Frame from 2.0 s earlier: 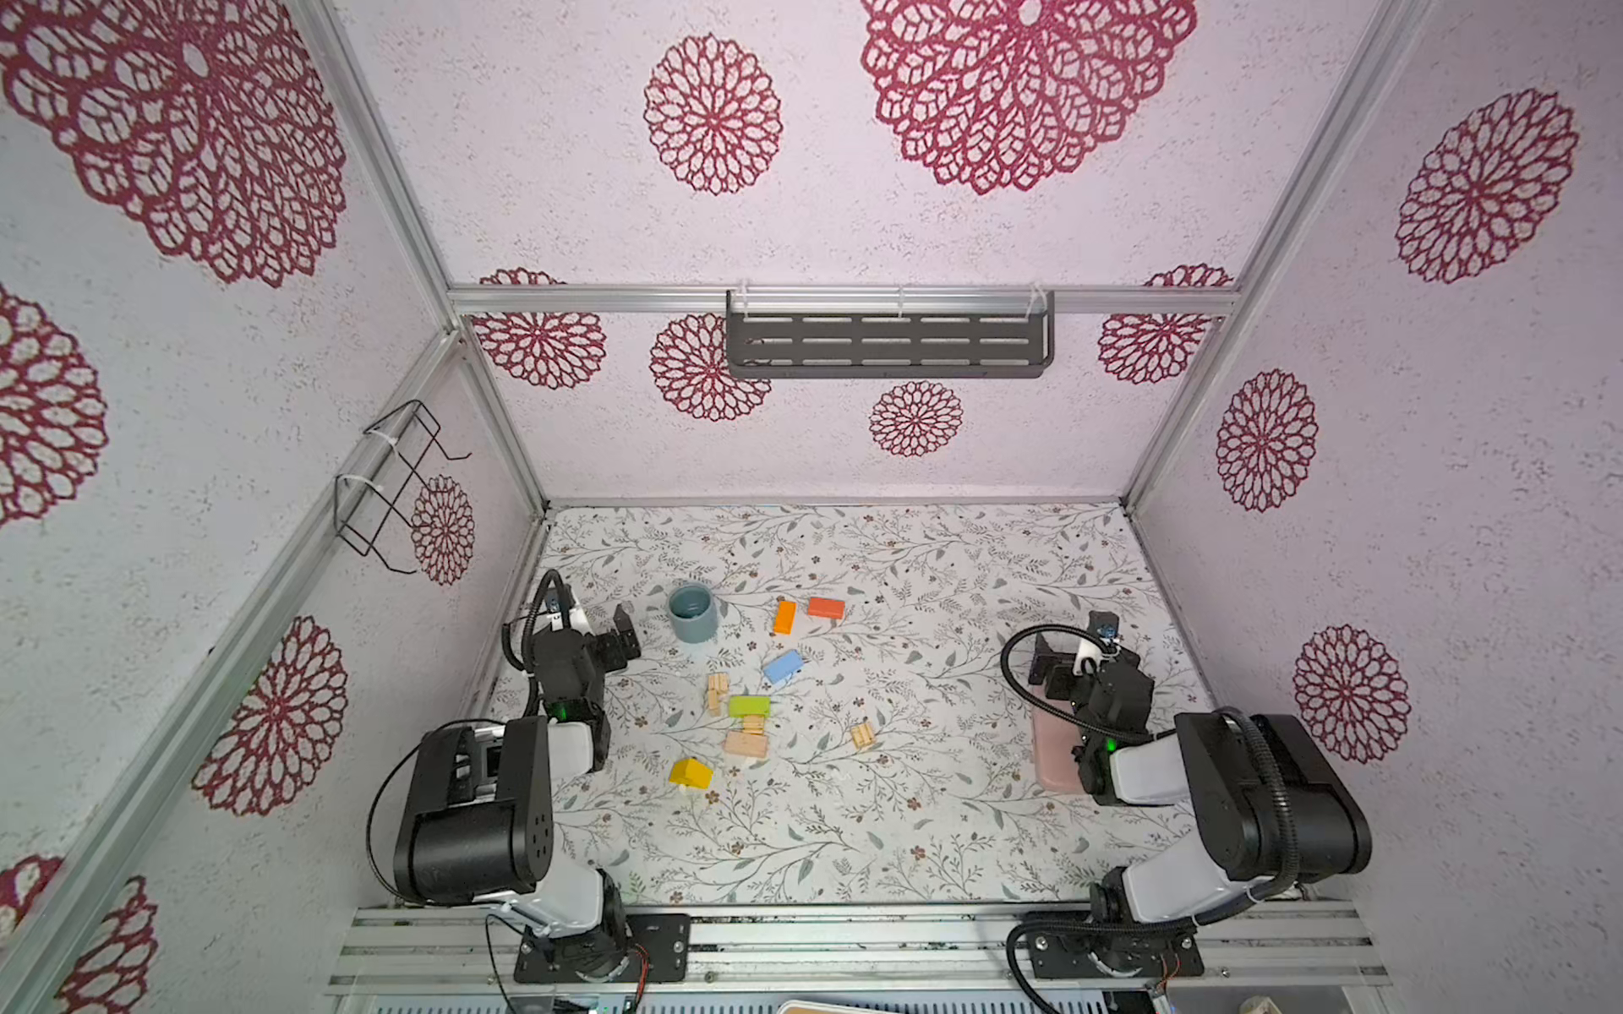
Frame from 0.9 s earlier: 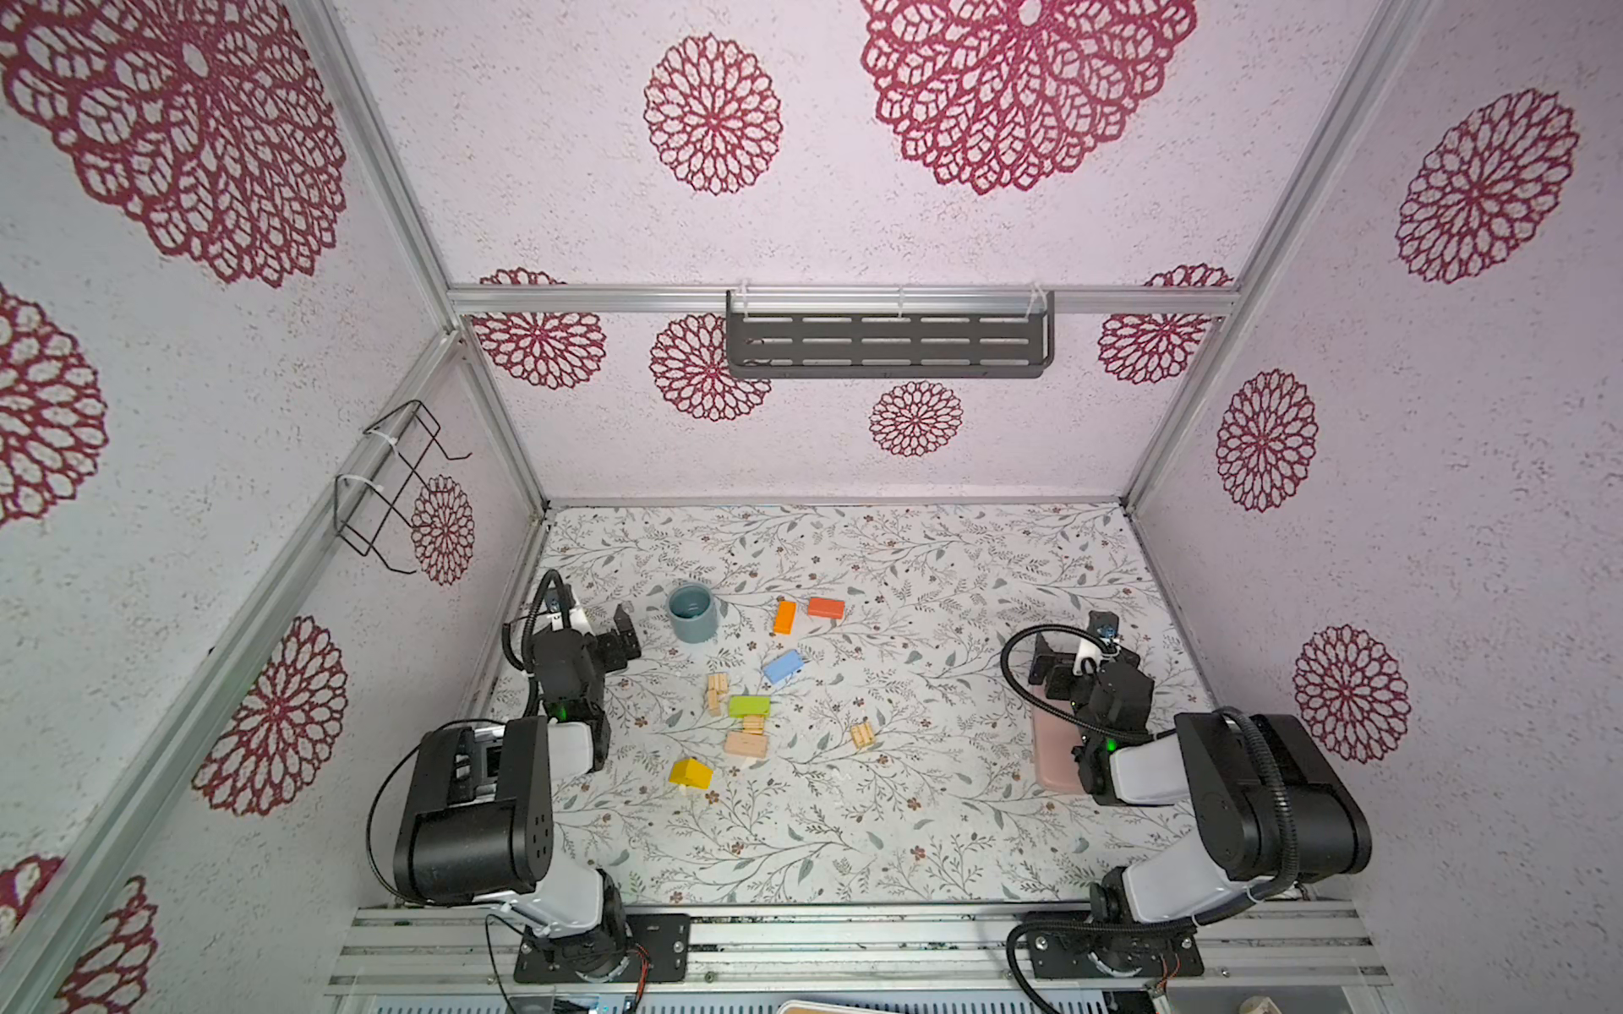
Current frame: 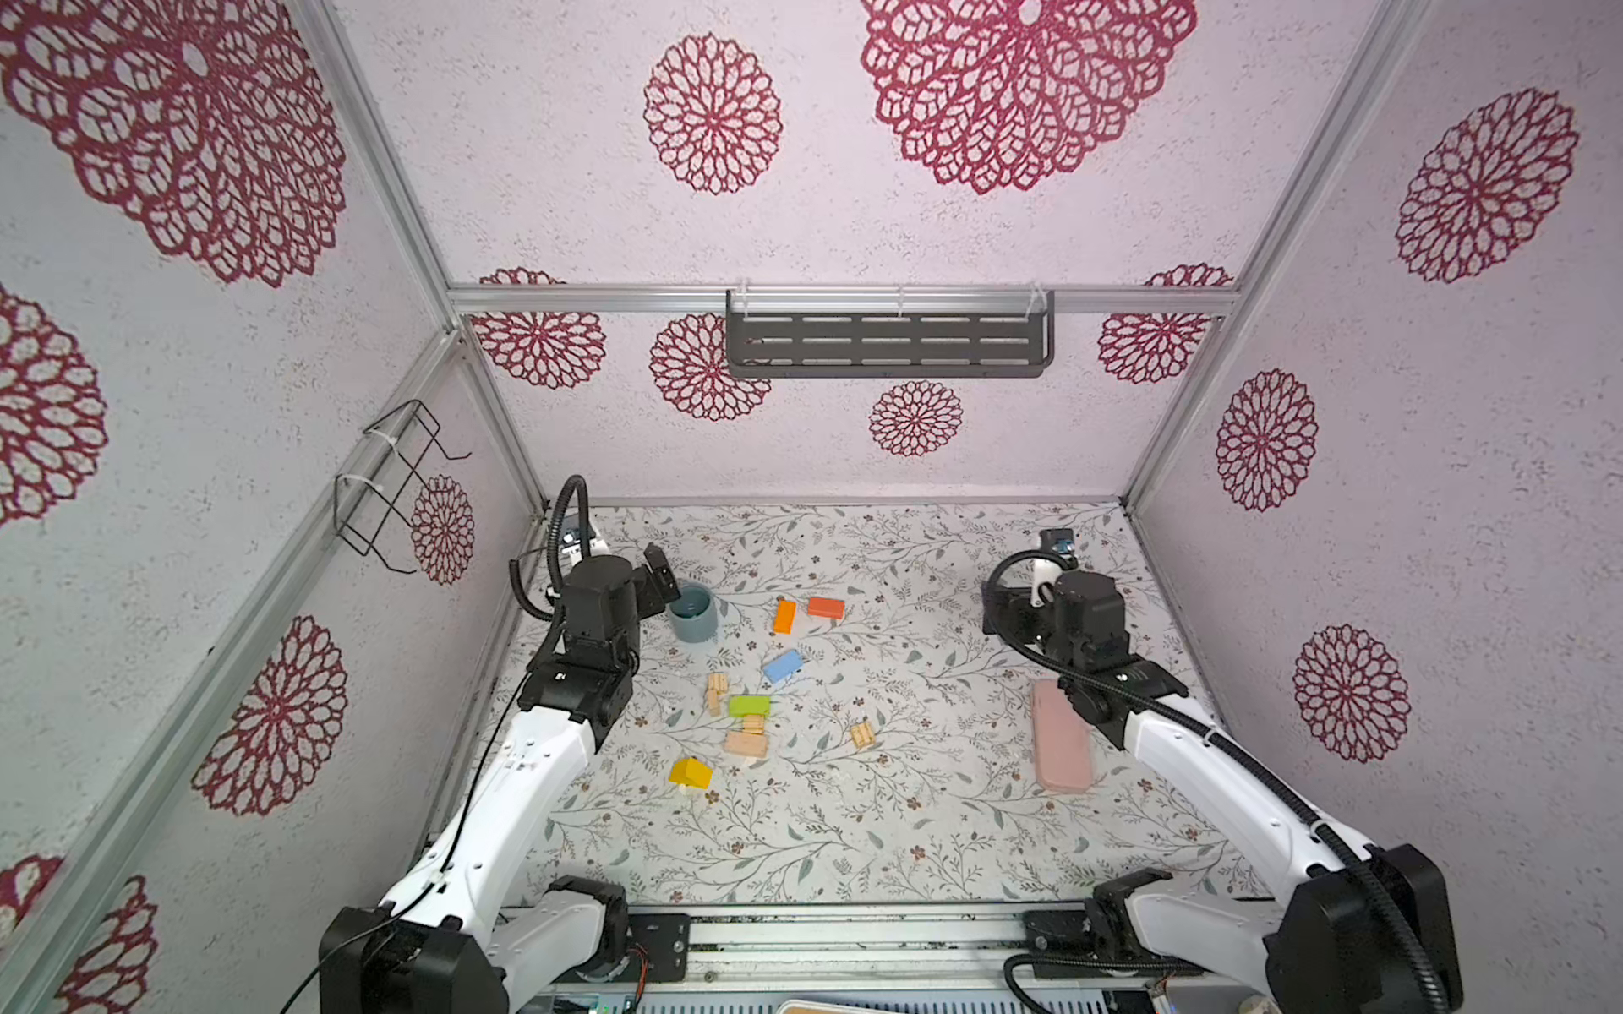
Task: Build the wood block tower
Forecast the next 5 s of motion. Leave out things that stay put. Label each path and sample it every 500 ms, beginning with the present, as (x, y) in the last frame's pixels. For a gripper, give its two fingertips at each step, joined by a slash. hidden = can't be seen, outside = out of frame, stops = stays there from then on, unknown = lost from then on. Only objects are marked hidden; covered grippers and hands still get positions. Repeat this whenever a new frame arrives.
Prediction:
robot's left gripper: (582, 573)/(650, 549) (584, 590)/(642, 551) (605, 601)/(660, 565) (609, 606)/(661, 570) (616, 608)/(667, 572) (616, 607)/(666, 572) (616, 612)/(667, 576) (626, 612)/(675, 577) (650, 604)/(700, 573) stops
robot's right gripper: (986, 587)/(1050, 585) (883, 580)/(920, 560) (836, 611)/(862, 585) (825, 620)/(847, 596) (823, 619)/(844, 597) (820, 614)/(835, 598) (822, 605)/(834, 595) (849, 577)/(867, 570) (902, 650)/(921, 648) (889, 651)/(908, 650) (888, 661)/(907, 659)

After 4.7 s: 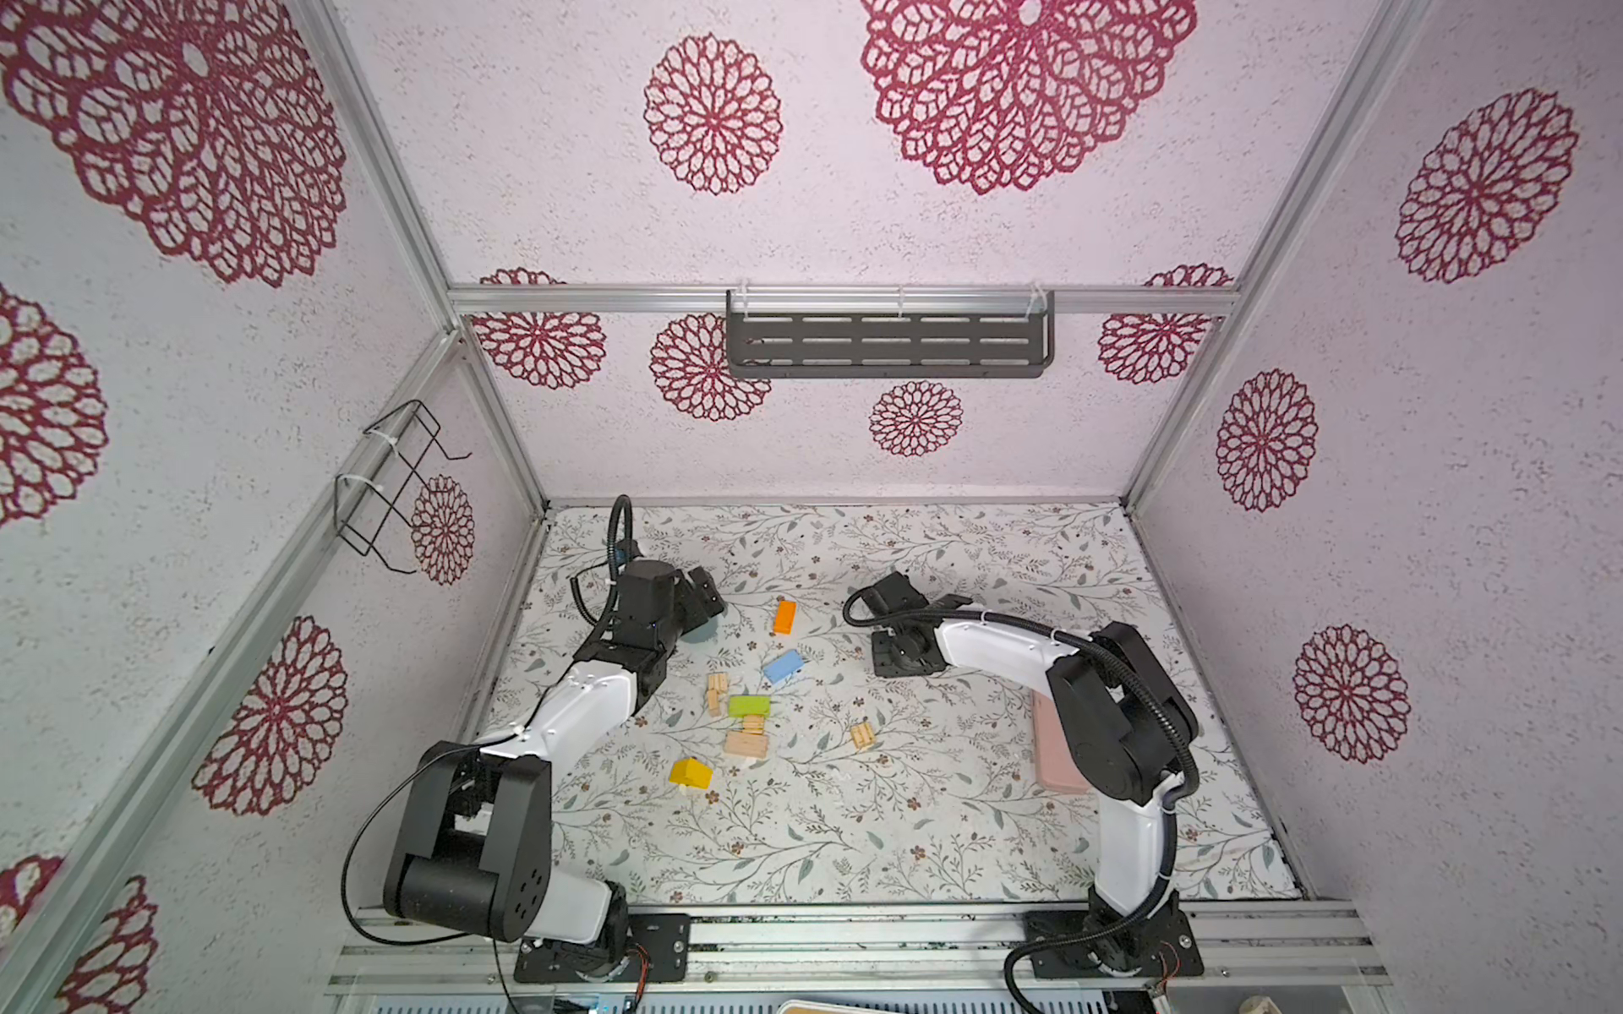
light blue wooden block: (784, 667) (784, 667) (784, 667) (784, 667) (784, 667) (784, 667) (784, 667) hidden hidden hidden (851, 638)
robot's left gripper: (658, 607)/(709, 578) (659, 605)/(710, 576) (669, 578)/(726, 556) (737, 536)/(787, 542) (738, 636)/(778, 652) (753, 648)/(783, 664) (760, 652)/(783, 668) (773, 666)/(791, 680) (773, 669)/(785, 679) (816, 647)/(828, 661) (833, 646)/(844, 662)
robot's right gripper: (889, 660)/(908, 659) (888, 663)/(906, 662) (877, 658)/(908, 654) (931, 613)/(964, 614) (942, 616)/(968, 621) (943, 611)/(966, 616) (938, 613)/(959, 619) (938, 614)/(959, 621) (936, 620)/(956, 627) (914, 623)/(926, 629) (873, 636)/(883, 639)

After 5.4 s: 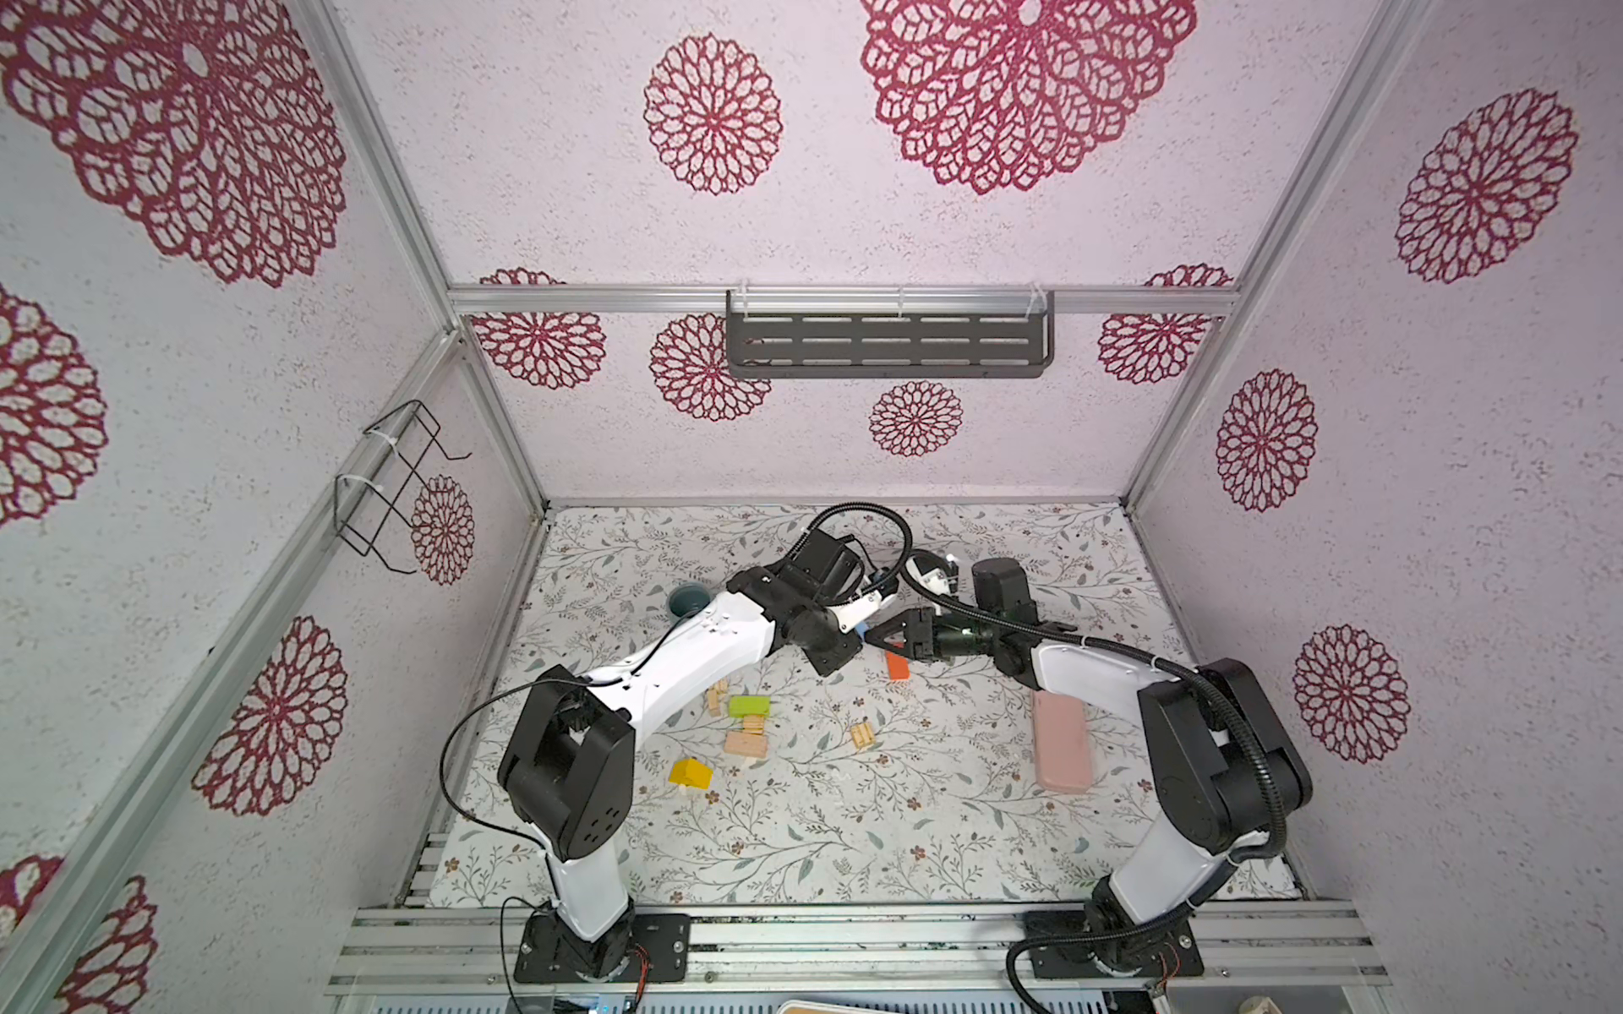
light blue wooden block: (857, 636) (857, 636) (867, 632) (879, 629) (877, 605) (867, 570) (869, 563) (871, 556) (872, 553) (870, 553) (860, 557)
robot's left gripper: (842, 637)/(853, 653) (844, 635)/(855, 650) (843, 620)/(870, 660) (836, 586)/(852, 604) (853, 590)/(861, 599) (855, 555)/(862, 563) (860, 555)/(867, 561) (864, 557)/(869, 562) (871, 564)/(874, 568) (869, 564)/(872, 568) (851, 565)/(856, 570)
robot's right gripper: (865, 638)/(873, 640) (863, 636)/(867, 637) (864, 634)/(867, 635) (898, 629)/(901, 629) (894, 598)/(897, 596) (886, 566)/(888, 564) (888, 556)/(889, 554) (888, 555)/(889, 553) (887, 548)/(887, 546) (883, 555)/(887, 547) (926, 556)/(941, 557)

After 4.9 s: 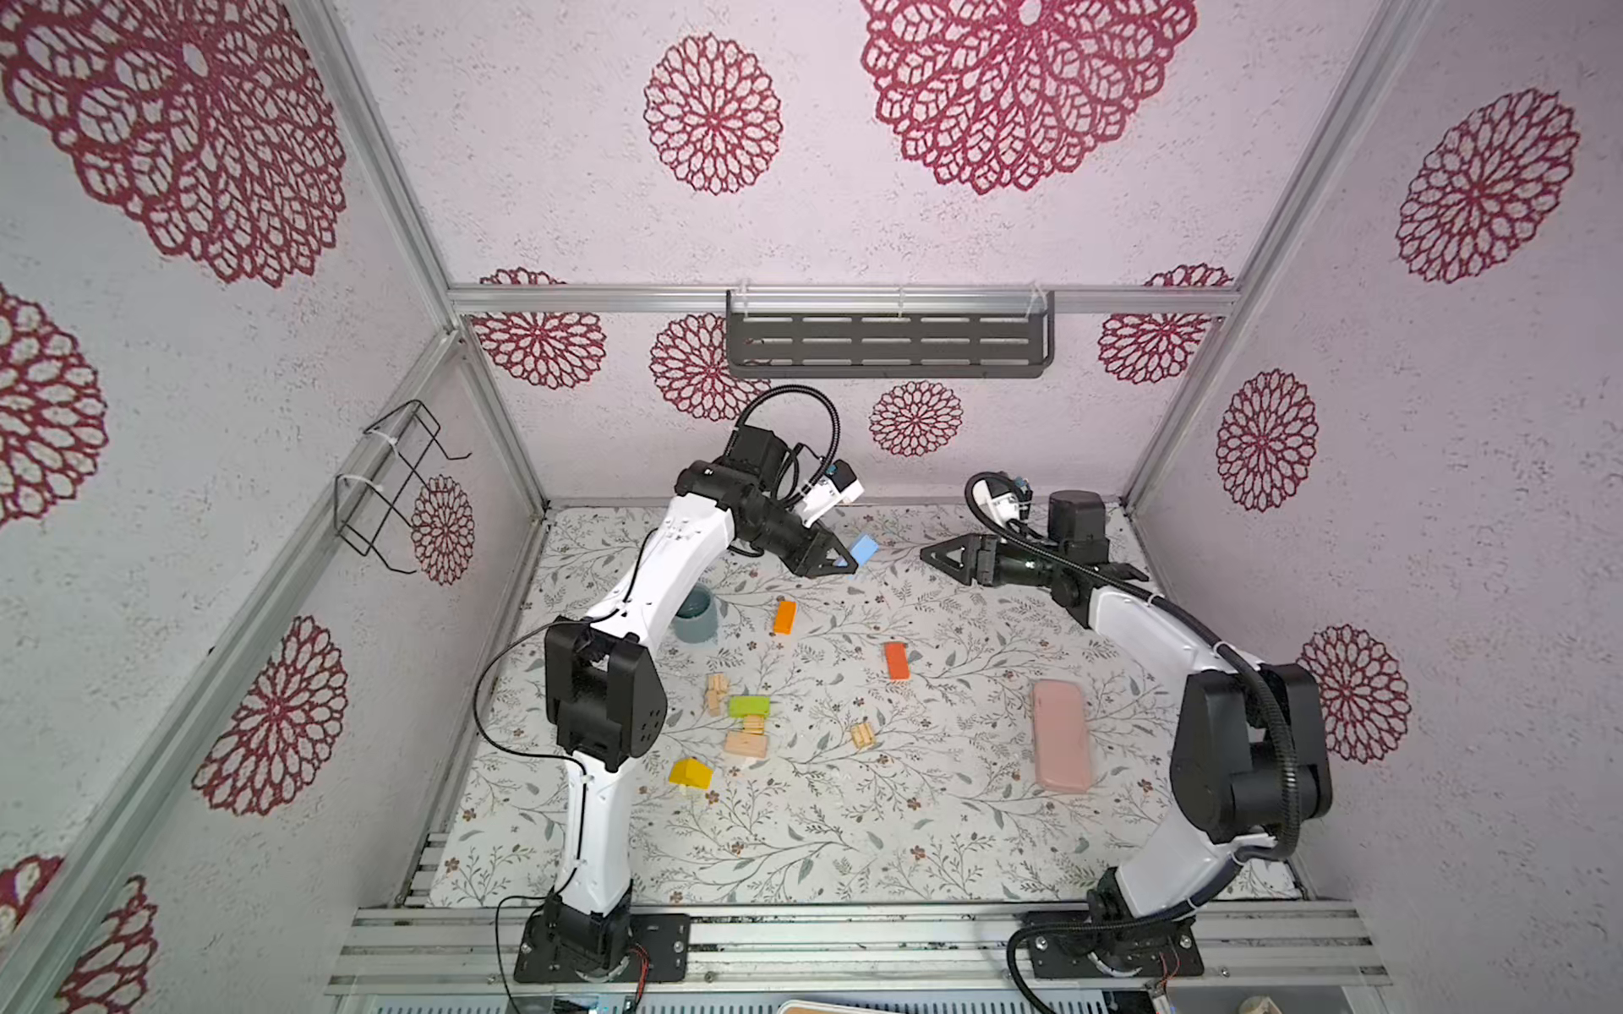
light blue wooden block: (857, 553) (873, 584) (884, 616) (897, 633) stops
robot's left gripper: (852, 564)/(857, 569) (867, 597)/(872, 604) (873, 623)/(876, 632) (889, 635)/(890, 644) (893, 642)/(894, 651) (891, 644)/(892, 653) (890, 642)/(891, 651) (891, 640)/(893, 656) (885, 632)/(889, 663) (860, 564)/(881, 618) (725, 552)/(789, 572)
robot's right gripper: (919, 554)/(933, 553) (963, 614)/(982, 627) (984, 607)/(1001, 621) (983, 608)/(999, 622) (983, 608)/(999, 621) (983, 606)/(999, 619) (982, 610)/(997, 623) (982, 608)/(997, 622) (981, 607)/(998, 622) (995, 604)/(1021, 622) (913, 608)/(944, 604)

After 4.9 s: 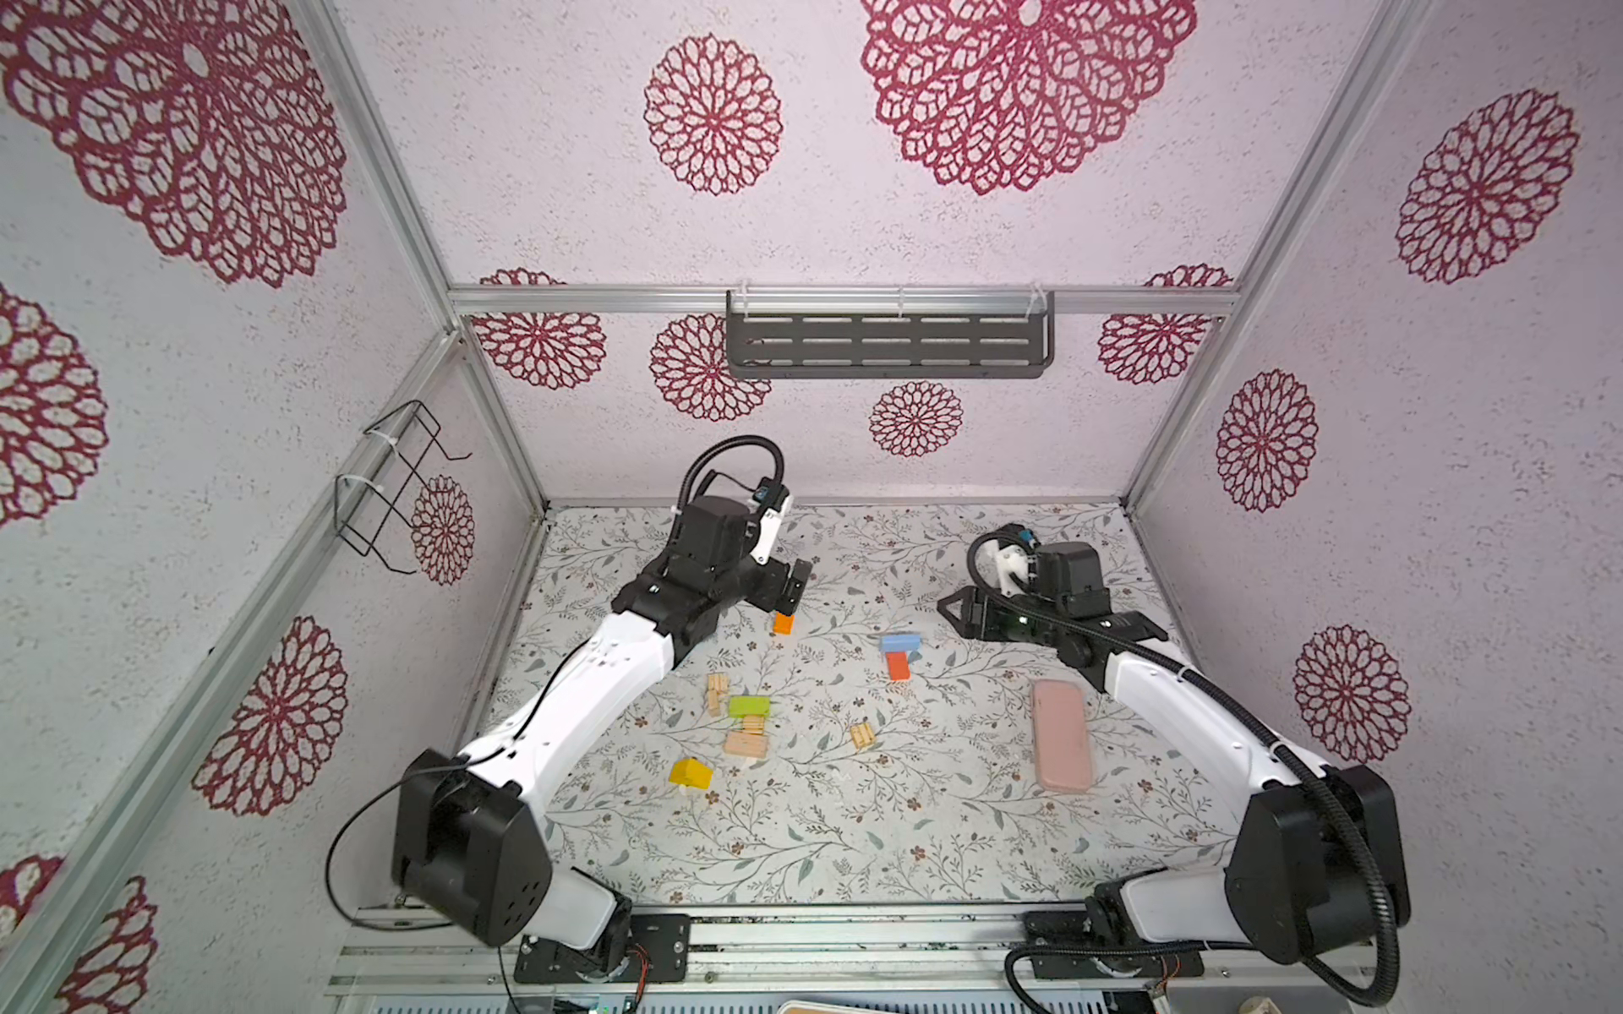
lime green wooden block: (748, 707) (748, 707) (748, 707) (748, 707) (748, 707) (748, 707) (747, 702) (746, 698) (781, 672) (829, 639) (832, 620)
robot's left gripper: (752, 539)/(810, 568) (648, 634)/(713, 616) (626, 666)/(685, 635) (619, 663)/(674, 628) (620, 660)/(672, 625) (622, 659)/(674, 624) (624, 659)/(676, 624) (622, 663)/(673, 628) (624, 634)/(673, 599) (684, 630)/(718, 607) (774, 612)/(795, 600)
robot's right gripper: (939, 606)/(970, 608) (825, 664)/(851, 644) (784, 710)/(803, 686) (772, 717)/(790, 689) (767, 723)/(782, 693) (763, 719)/(775, 692) (760, 715)/(767, 699) (758, 714)/(765, 698) (787, 711)/(795, 697) (831, 662)/(844, 651) (838, 645)/(853, 636)

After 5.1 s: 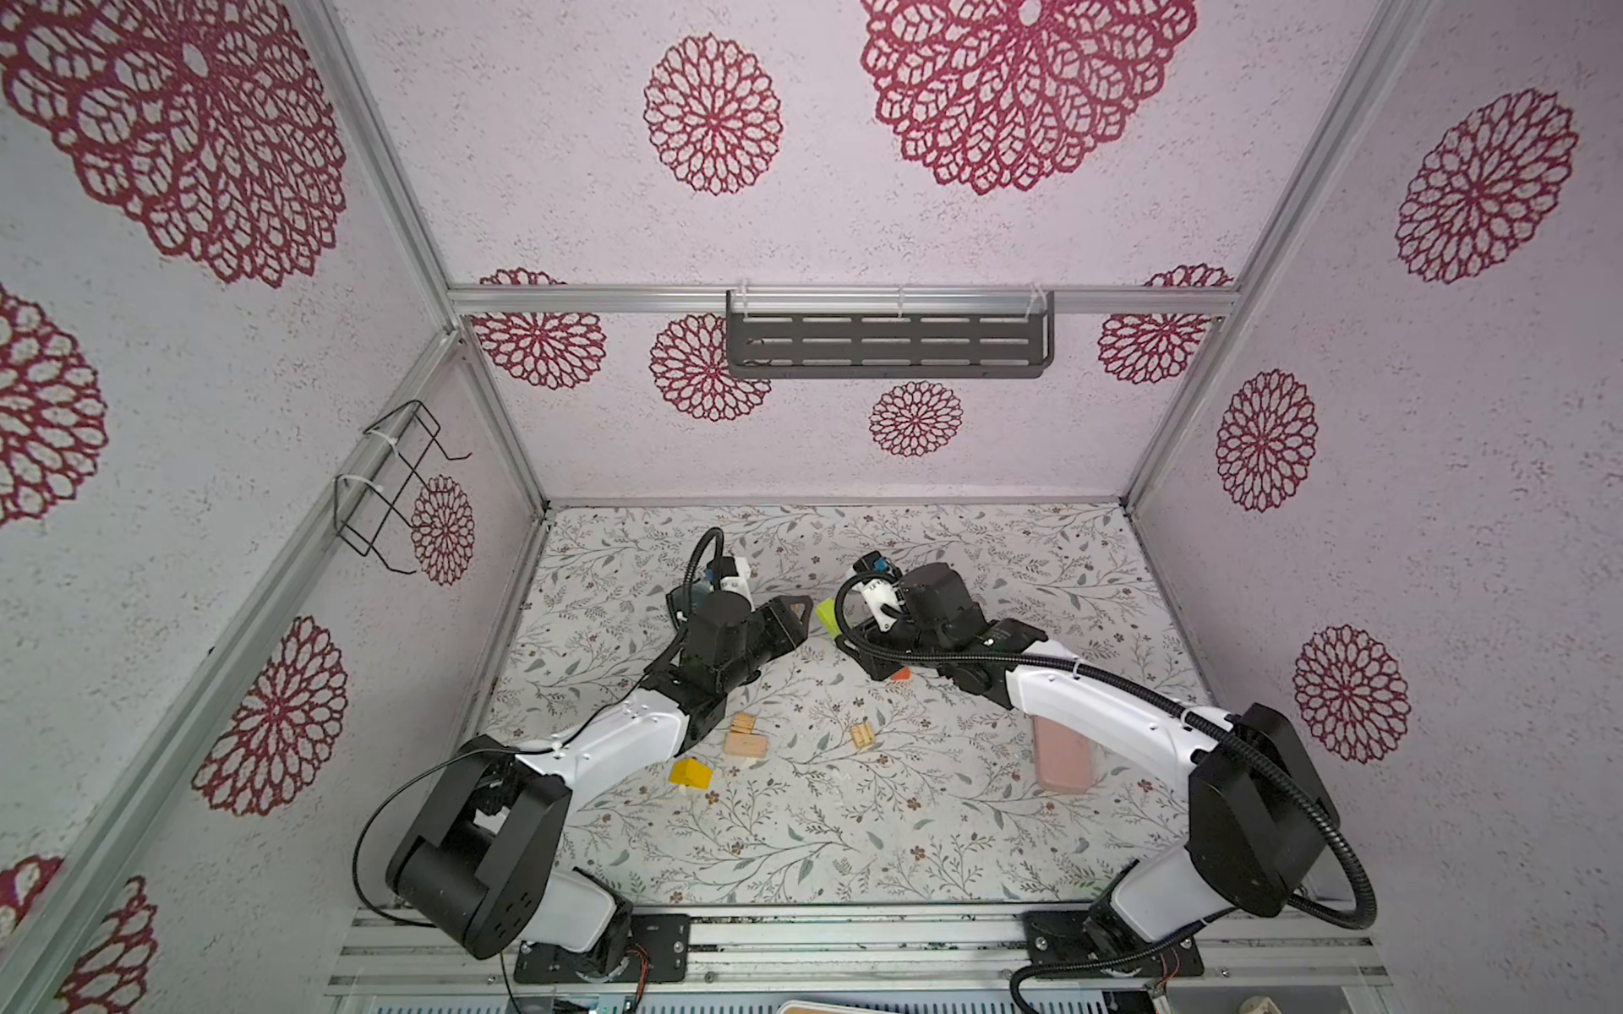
lime green wooden block: (832, 616) (829, 616) (829, 616) (829, 616) (839, 611) (852, 575) (856, 666) (829, 685) stops
robot's left gripper: (789, 612)/(810, 601) (818, 605)/(835, 596) (830, 609)/(841, 603) (838, 605)/(845, 601) (838, 597)/(846, 595) (859, 564)/(869, 566) (856, 673)/(865, 678) (831, 679)/(841, 683) (834, 682)/(843, 686) (828, 678)/(849, 688) (828, 666)/(848, 676)
robot's right gripper: (839, 642)/(854, 633) (839, 638)/(854, 630) (838, 635)/(853, 627) (838, 635)/(853, 627) (863, 646)/(894, 633) (956, 648)/(985, 652) (986, 644)/(1008, 653) stops

